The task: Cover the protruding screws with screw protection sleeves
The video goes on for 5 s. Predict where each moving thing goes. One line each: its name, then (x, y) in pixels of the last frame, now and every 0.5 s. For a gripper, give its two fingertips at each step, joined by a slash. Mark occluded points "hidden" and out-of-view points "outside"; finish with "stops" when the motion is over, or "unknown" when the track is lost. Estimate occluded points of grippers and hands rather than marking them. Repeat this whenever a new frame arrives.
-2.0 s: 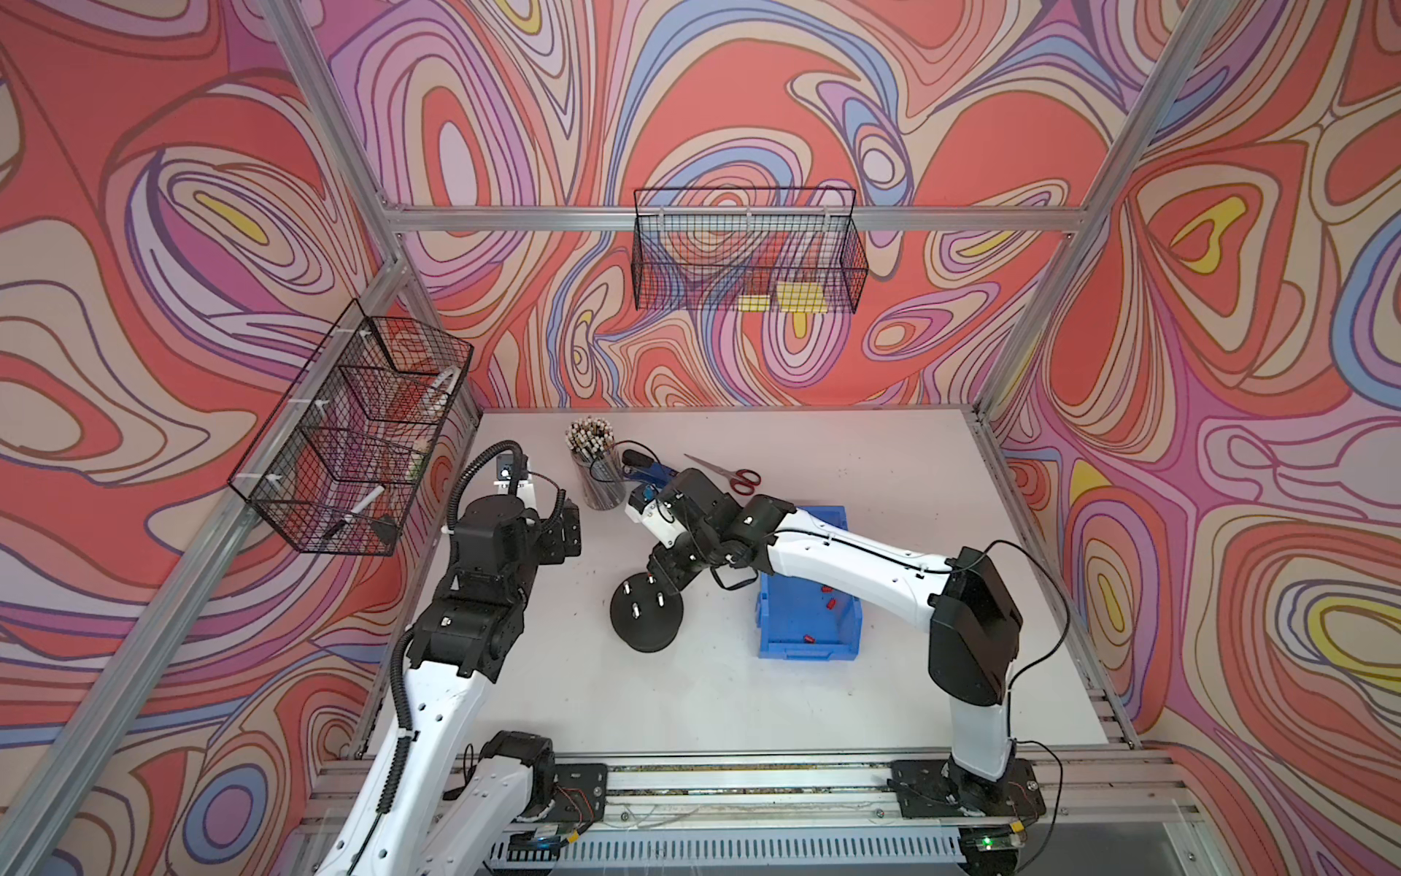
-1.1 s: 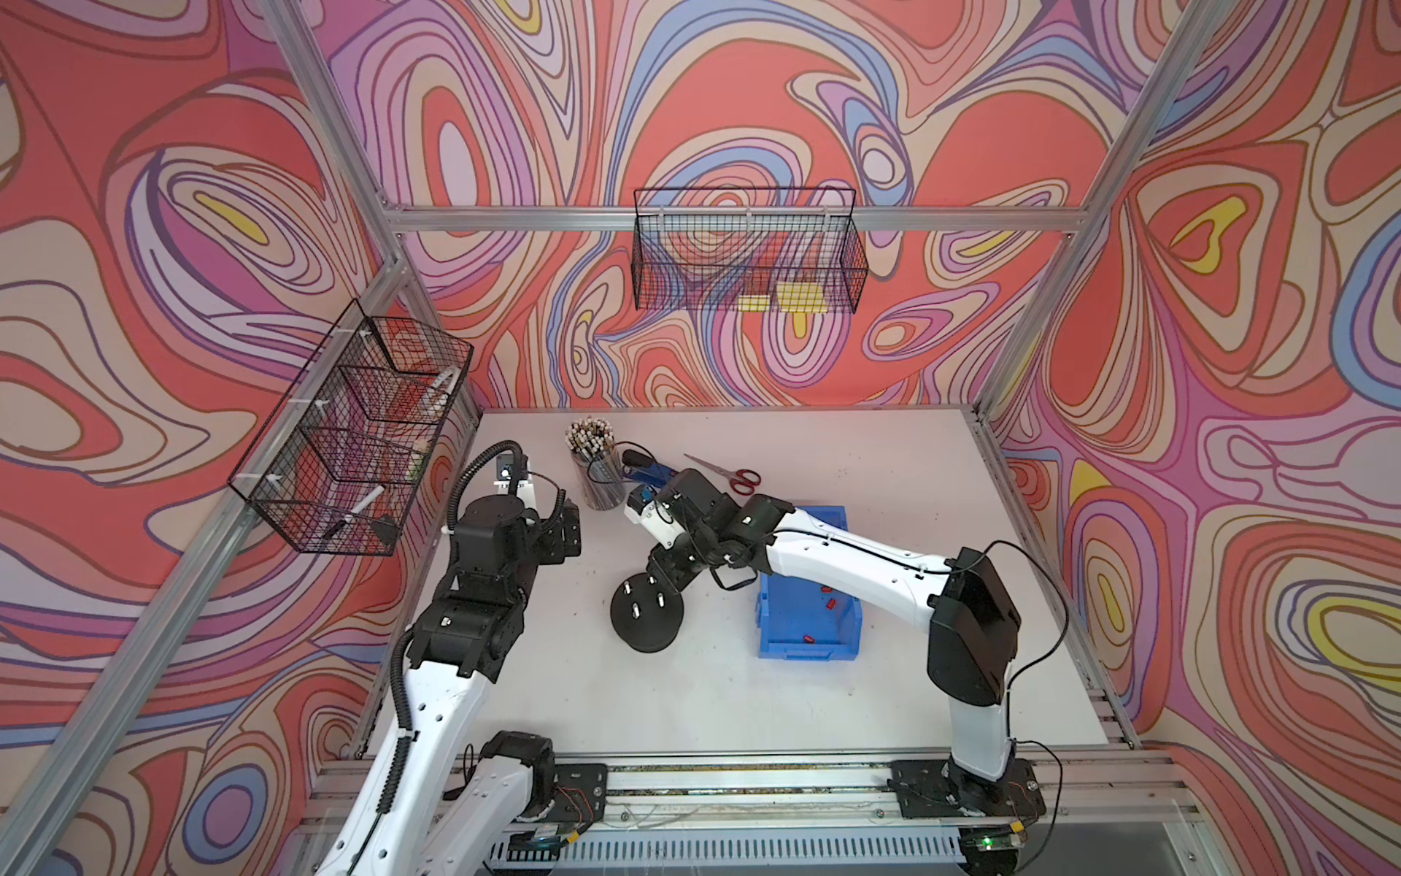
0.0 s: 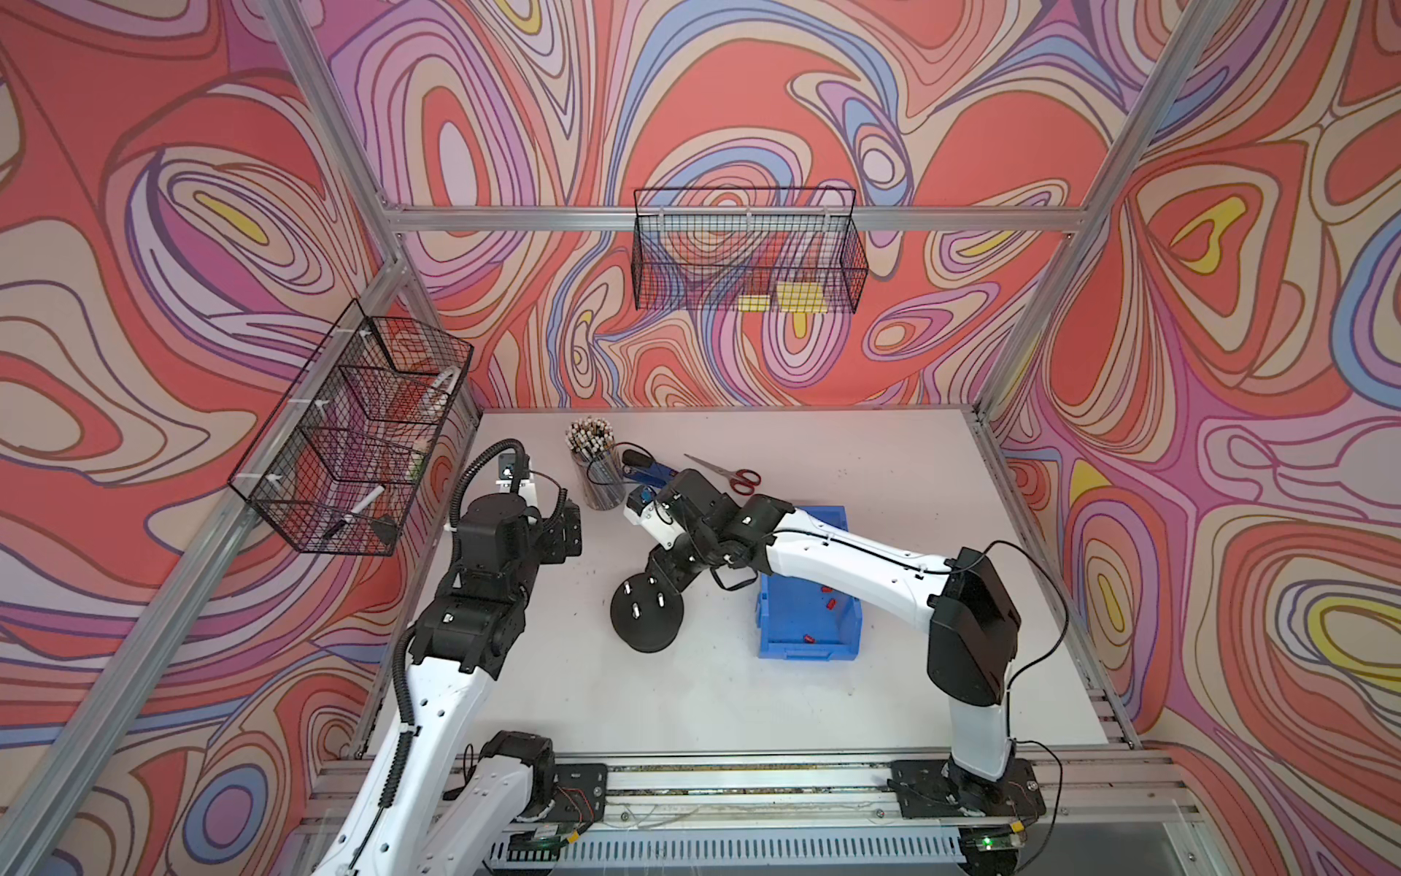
robot's left gripper: (502, 505)/(568, 503) (498, 506)/(565, 504) (498, 506)/(565, 504) (498, 506)/(565, 504) (498, 506)/(564, 504) (507, 505)/(573, 505) (592, 471)/(644, 482) (601, 479)/(652, 489) stops
robot's right gripper: (648, 573)/(654, 567) (646, 566)/(654, 559) (649, 562)/(649, 562) (647, 567)/(647, 567) (648, 569)/(648, 569) (643, 560)/(650, 554) (755, 565)/(765, 561) (798, 590)/(806, 587) (812, 593)/(821, 591) (803, 576)/(813, 573) (802, 568)/(814, 565)

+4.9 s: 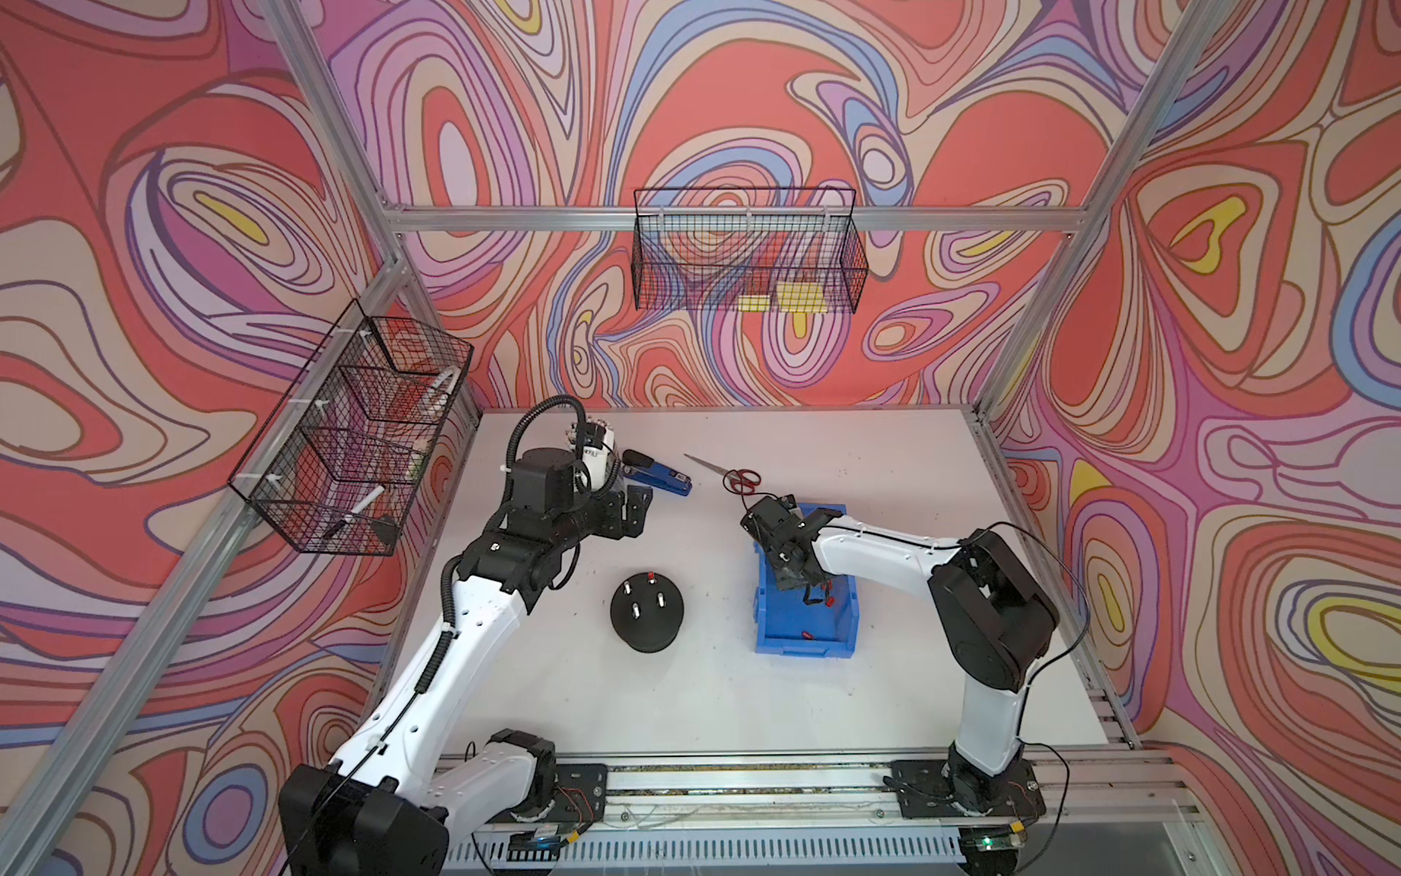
robot's left gripper: (601, 483)/(651, 492) (602, 484)/(651, 493) (602, 485)/(650, 493) (614, 492)/(658, 498) (633, 506)/(673, 512) stops
robot's right gripper: (802, 569)/(813, 566) (805, 557)/(809, 556) (799, 552)/(803, 552) (815, 527)/(833, 527) (830, 534)/(851, 535) (835, 536)/(837, 536) (843, 532)/(848, 532) (837, 537)/(842, 537) (830, 529)/(846, 529) (790, 540)/(795, 540) (765, 574)/(770, 574)

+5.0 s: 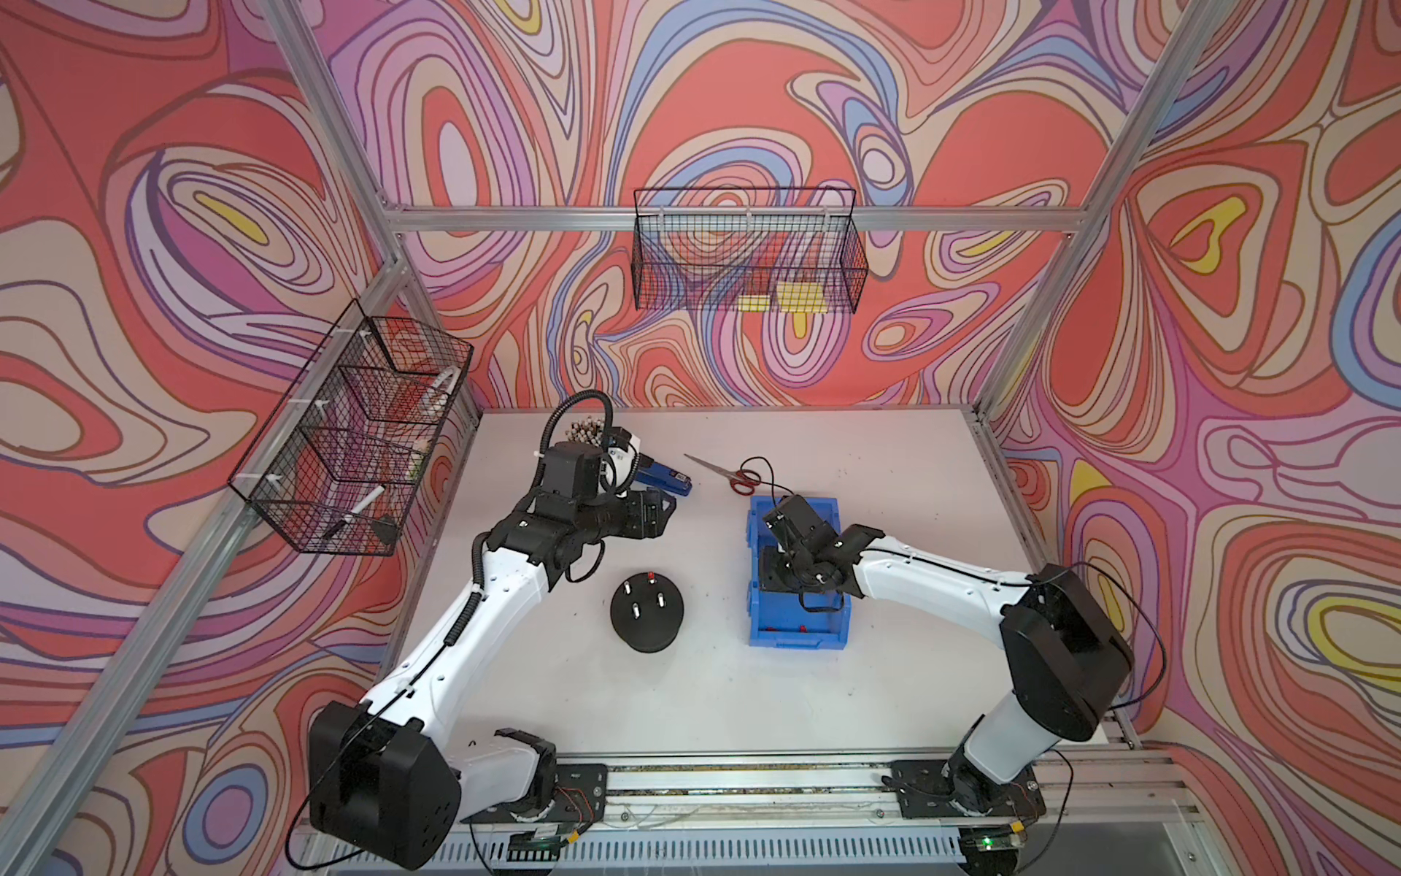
robot's left gripper: (637, 499)/(675, 502) (639, 501)/(676, 504) (647, 500)/(681, 501) (678, 509)/(705, 508) (685, 510)/(707, 507) (694, 521)/(714, 517) (698, 522)/(717, 518) (698, 522)/(717, 518) (703, 468)/(726, 479) (730, 537)/(739, 556) (742, 557)/(746, 567)

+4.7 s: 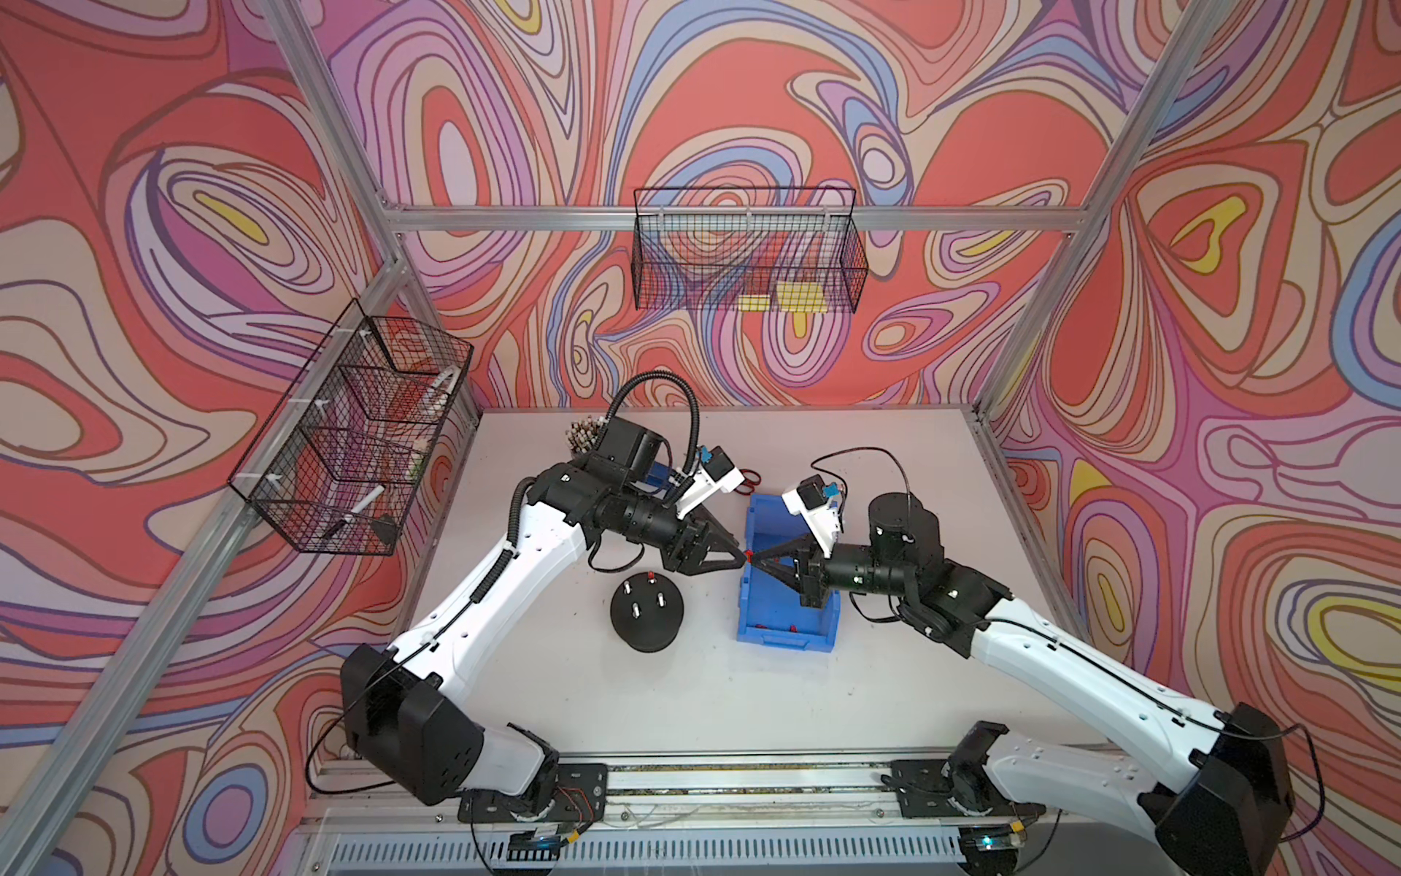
small red sleeve: (749, 556) (749, 556) (749, 556) (753, 534) (743, 470) (734, 434) (732, 426) (714, 454) (692, 491) (670, 527) (667, 566)
robot's left gripper: (737, 548)/(745, 564) (743, 558)/(745, 565) (743, 558)/(744, 559) (749, 543)/(750, 544) (738, 458)/(738, 459) (722, 432)/(723, 433) (724, 428)/(724, 429) (728, 427)/(728, 429) (725, 421)/(726, 432) (510, 425)/(570, 418) (484, 491)/(550, 474)
robot's right gripper: (752, 559)/(752, 559) (748, 562)/(748, 562) (748, 561)/(748, 561) (748, 557)/(754, 544) (745, 482)/(747, 466) (751, 447)/(752, 431) (744, 427)/(747, 413) (737, 424)/(739, 412) (737, 418)/(737, 418) (679, 498)/(679, 498) (667, 591)/(667, 591)

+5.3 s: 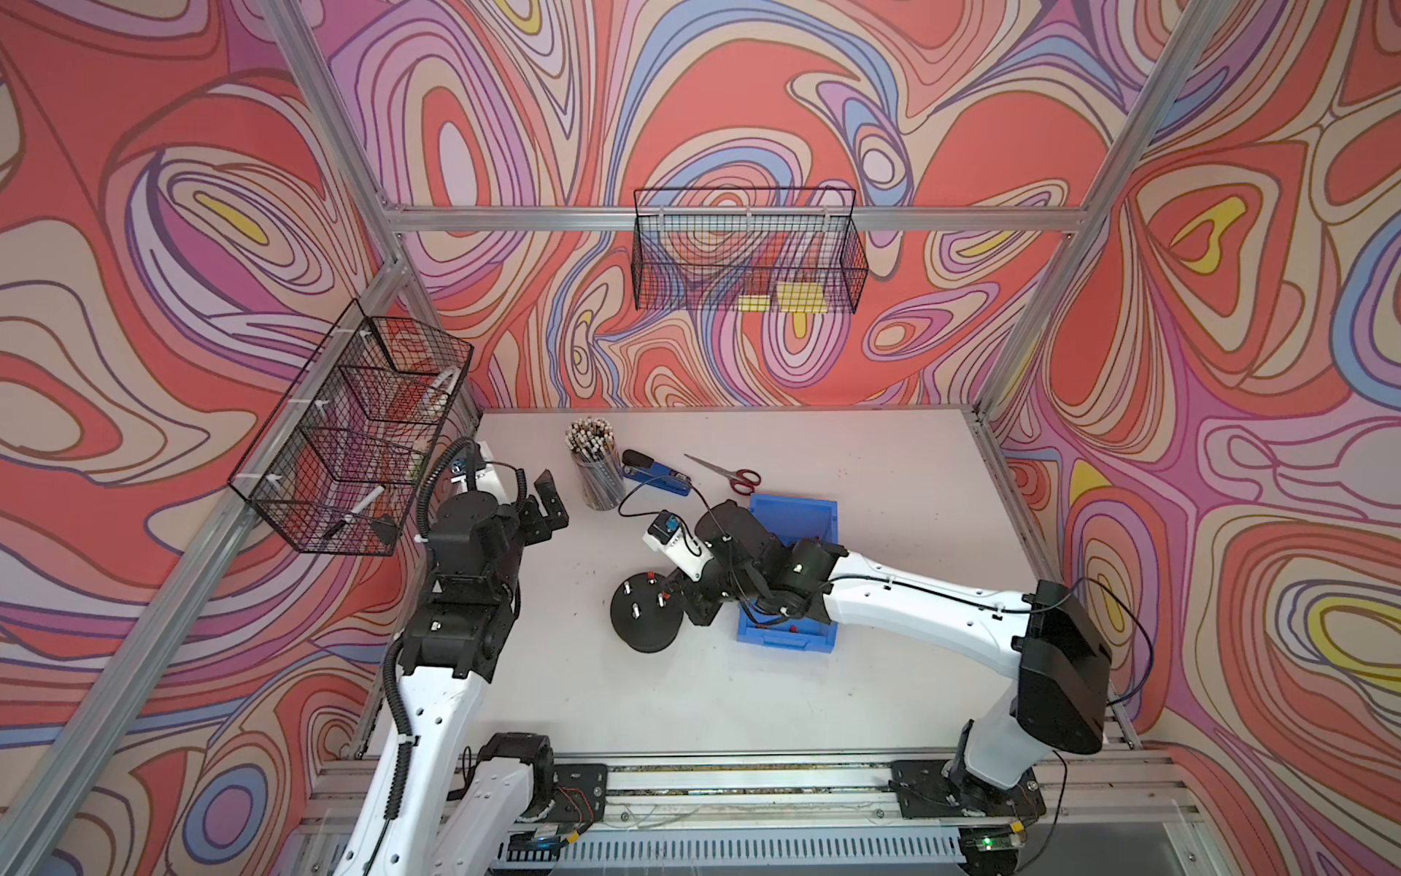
robot's left gripper: (482, 491)/(547, 474) (482, 491)/(548, 474) (482, 492)/(548, 474) (482, 492)/(548, 474) (482, 492)/(548, 474) (482, 492)/(548, 474) (485, 491)/(550, 475) (618, 493)/(659, 508) (650, 511)/(683, 532) (630, 510)/(669, 524) (630, 510)/(669, 524)
robot's right gripper: (664, 587)/(664, 587) (660, 589)/(660, 589) (659, 590)/(659, 590) (658, 588)/(658, 588) (659, 590)/(659, 590) (655, 593)/(657, 590) (657, 590)/(664, 582) (748, 556)/(753, 554) (795, 564)/(801, 563) (779, 558)/(789, 557) (770, 553)/(778, 553)

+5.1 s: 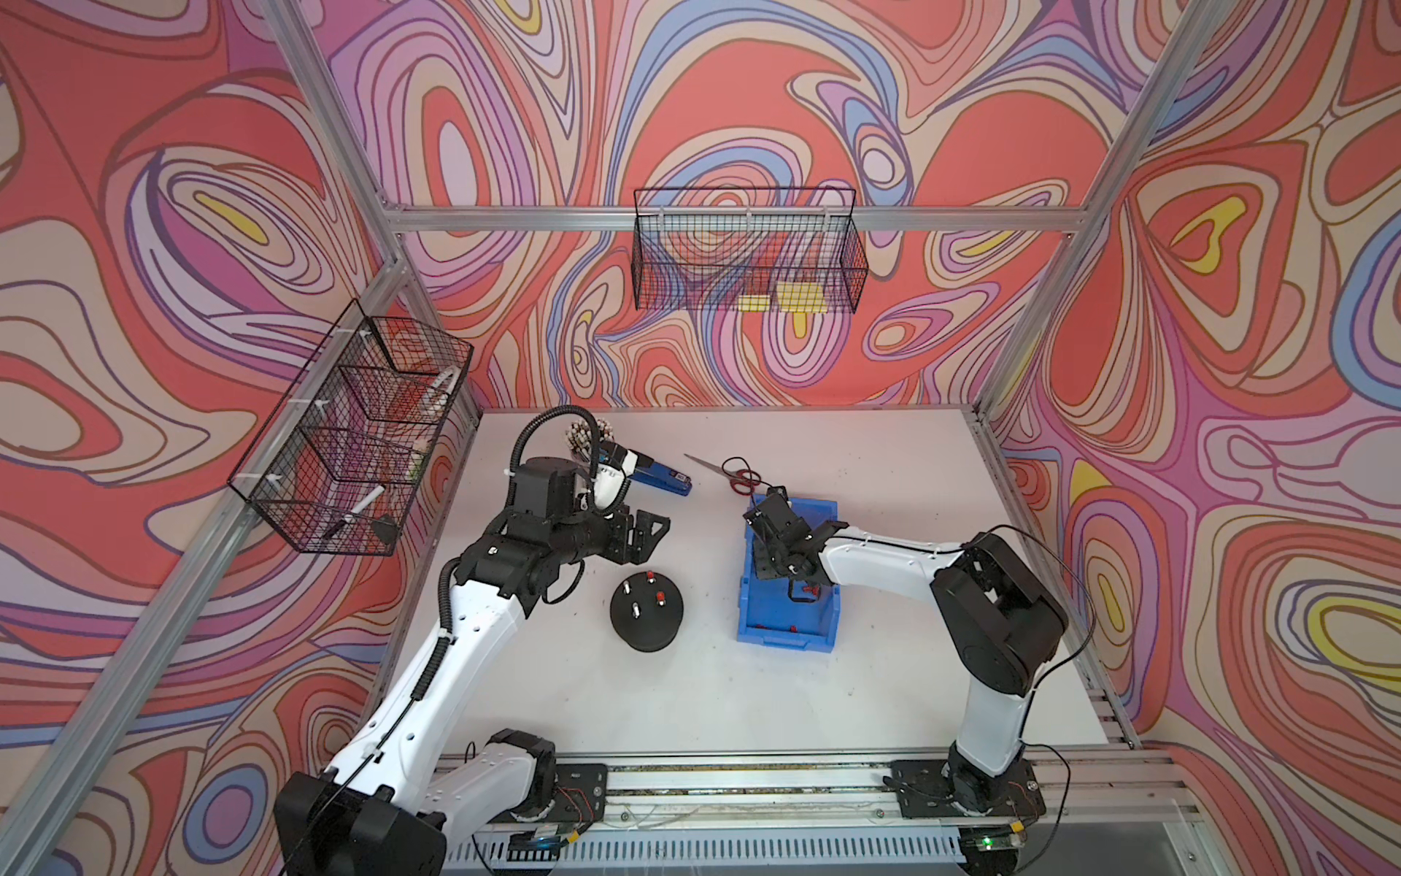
robot's left gripper: (630, 510)/(669, 524) (630, 512)/(669, 525) (630, 512)/(669, 525) (630, 512)/(669, 525) (630, 512)/(669, 525) (634, 513)/(671, 525) (674, 529)/(697, 542) (704, 551)/(716, 566) (708, 556)/(716, 567) stops
robot's right gripper: (770, 555)/(779, 554) (773, 561)/(778, 560) (774, 559)/(780, 558) (775, 558)/(779, 558) (780, 560)/(780, 560) (774, 553)/(774, 553) (754, 557)/(754, 557) (725, 571)/(725, 571) stops

